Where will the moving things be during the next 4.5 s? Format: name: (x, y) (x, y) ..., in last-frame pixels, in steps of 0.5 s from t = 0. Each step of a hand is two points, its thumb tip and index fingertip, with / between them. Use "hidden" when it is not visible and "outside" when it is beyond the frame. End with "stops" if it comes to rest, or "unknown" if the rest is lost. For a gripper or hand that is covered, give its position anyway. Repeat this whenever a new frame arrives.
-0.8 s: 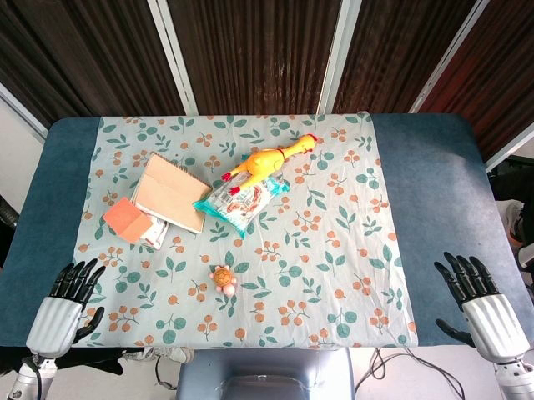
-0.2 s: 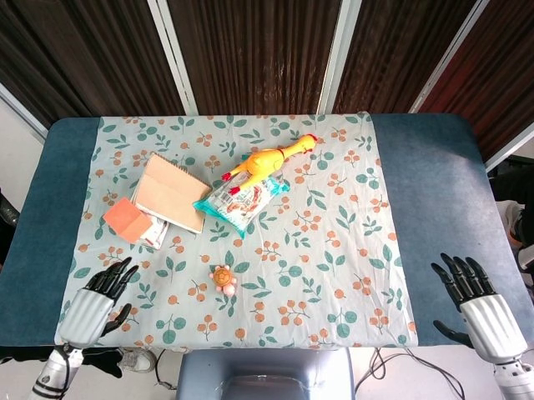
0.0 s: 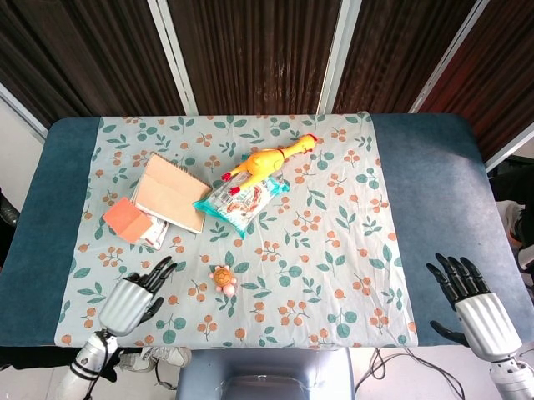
left robot hand: (162, 298)/(176, 264) (205, 296)/(225, 269) (215, 295)/(228, 276) (216, 288)/(226, 271) (215, 288)/(229, 267) (214, 288)/(227, 271) (217, 289)/(226, 273) (218, 290)/(228, 275) (215, 294)/(233, 272) (164, 308)/(177, 274)
right robot hand: (431, 323)/(427, 265) (431, 323)/(428, 265) (435, 323)/(433, 264) (438, 323)/(436, 263) (441, 322)/(441, 262) (442, 322)/(443, 262) (443, 322)/(443, 262) (444, 322)/(444, 263) (445, 324)/(446, 264) (447, 323)/(449, 264)

